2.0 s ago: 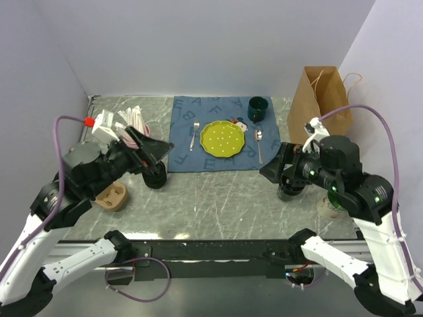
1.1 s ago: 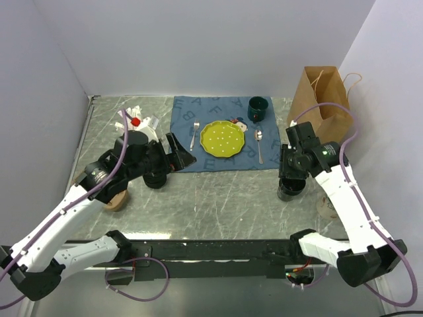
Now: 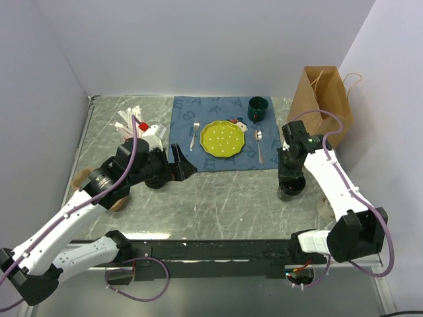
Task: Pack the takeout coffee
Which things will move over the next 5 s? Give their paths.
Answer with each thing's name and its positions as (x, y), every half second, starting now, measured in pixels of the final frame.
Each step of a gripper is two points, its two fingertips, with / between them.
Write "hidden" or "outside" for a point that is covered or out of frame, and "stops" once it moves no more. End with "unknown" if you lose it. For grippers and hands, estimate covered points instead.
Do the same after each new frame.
dark translucent coffee cup: (291, 187) (291, 187) (292, 188) (292, 187) (292, 186) (296, 178) (296, 156) (249, 164) (223, 190) (214, 197) (212, 197)
robot's left gripper: (176, 169)/(196, 169) (175, 171)/(194, 171) (175, 171)/(194, 172) (175, 172)/(194, 172) (175, 173)/(194, 173) (175, 173)/(194, 173) (164, 167)/(185, 165) (136, 159)/(158, 153) (113, 165)/(134, 155) (115, 171)/(135, 159) (137, 175)/(160, 165)
robot's right gripper: (281, 180)/(283, 180) (281, 181)/(282, 181) (282, 182)/(282, 182) (283, 181)/(283, 181) (283, 180)/(283, 180) (289, 175)/(289, 175) (295, 145)/(295, 145) (236, 166)/(236, 166) (208, 193)/(208, 193) (202, 200)/(206, 198) (213, 195)/(232, 187)

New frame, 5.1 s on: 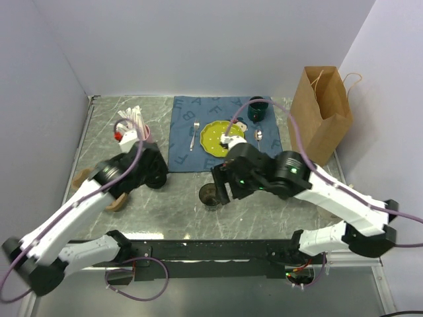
black coffee cup lid: (155, 172) (155, 172) (155, 172) (155, 172) (156, 170) (158, 166) (177, 145) (203, 128) (208, 127) (208, 128) (208, 131)
robot's left gripper: (139, 176)/(162, 167) (134, 179)/(151, 172) (139, 170)/(151, 167) (141, 171)/(147, 169) (143, 170)/(145, 170) (142, 168)/(144, 167) (165, 151)/(166, 150) (200, 131)/(201, 130) (204, 133)/(204, 132) (206, 134)/(206, 134) (207, 137)/(208, 137)
robot's right gripper: (217, 196)/(237, 187) (233, 202)/(252, 192) (226, 198)/(245, 187) (227, 196)/(246, 185) (227, 195)/(246, 184) (229, 193)/(248, 183) (224, 174)/(241, 167) (222, 168)/(233, 155) (219, 145)/(226, 135) (208, 152)/(213, 140) (208, 146)/(211, 137)

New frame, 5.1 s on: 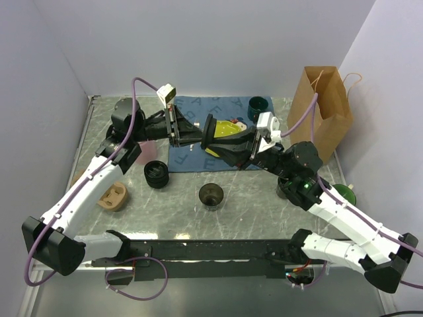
black coffee cup lid: (208, 131) (217, 142) (223, 163) (222, 187) (216, 192) (212, 193) (211, 194) (211, 194) (209, 194) (206, 194) (206, 194)
robot's left gripper: (208, 137)/(208, 137) (192, 133)/(201, 122) (138, 145)/(157, 131) (118, 168)/(138, 152) (109, 167)/(128, 150) (107, 168)/(127, 151) (107, 168)/(127, 151) (107, 169)/(127, 152) (108, 169)/(128, 152) (113, 169)/(133, 153) (130, 170)/(148, 158)
robot's right gripper: (208, 142)/(209, 140) (219, 145)/(219, 145) (216, 167)/(216, 167) (216, 190)/(216, 190) (209, 192)/(209, 192) (206, 191)/(206, 191) (205, 194)/(205, 194) (204, 196)/(204, 196) (200, 196)/(204, 194) (201, 195)/(205, 193) (204, 193)/(208, 192)

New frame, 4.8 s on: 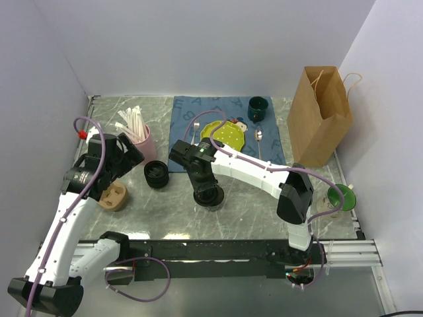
robot's left gripper: (121, 169)/(141, 155) (150, 174)/(163, 166) (182, 184)/(193, 181) (187, 188)/(197, 185) (183, 191)/(186, 190) (186, 197)/(186, 197) (192, 197)/(192, 197) (195, 194)/(195, 194) (195, 195)/(195, 195) (192, 187)/(192, 187) (195, 184)/(195, 184)
robot's right gripper: (203, 194)/(207, 193) (211, 190)/(215, 189) (216, 192)/(230, 190) (218, 190)/(231, 189) (219, 189)/(232, 188) (221, 187)/(234, 186) stops

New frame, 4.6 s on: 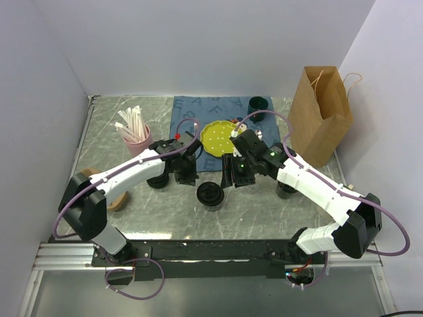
robot's left gripper: (194, 184)/(194, 184) (197, 183)/(197, 183) (198, 184)/(198, 184) (201, 184)/(201, 184) (191, 181)/(201, 180) (194, 189)/(206, 186) (199, 190)/(209, 188) (199, 191)/(208, 190) (198, 194)/(207, 192) (198, 194)/(208, 192) (201, 187)/(212, 185)

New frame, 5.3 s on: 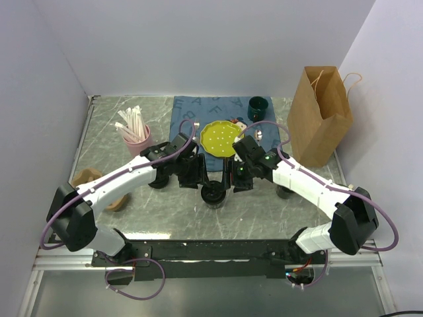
robot's left gripper: (197, 187)/(209, 185) (198, 188)/(210, 186) (198, 192)/(209, 190) (201, 192)/(210, 191) (202, 193)/(210, 191) (202, 192)/(210, 190) (204, 189)/(212, 188) stops
robot's right gripper: (221, 189)/(234, 190) (219, 189)/(231, 190) (218, 189)/(227, 189) (218, 190)/(224, 191) (219, 191)/(223, 192) (220, 187)/(226, 188) (219, 182)/(225, 183) (219, 185)/(223, 187) (219, 184)/(222, 186) (223, 175)/(228, 176) (227, 180)/(232, 181)

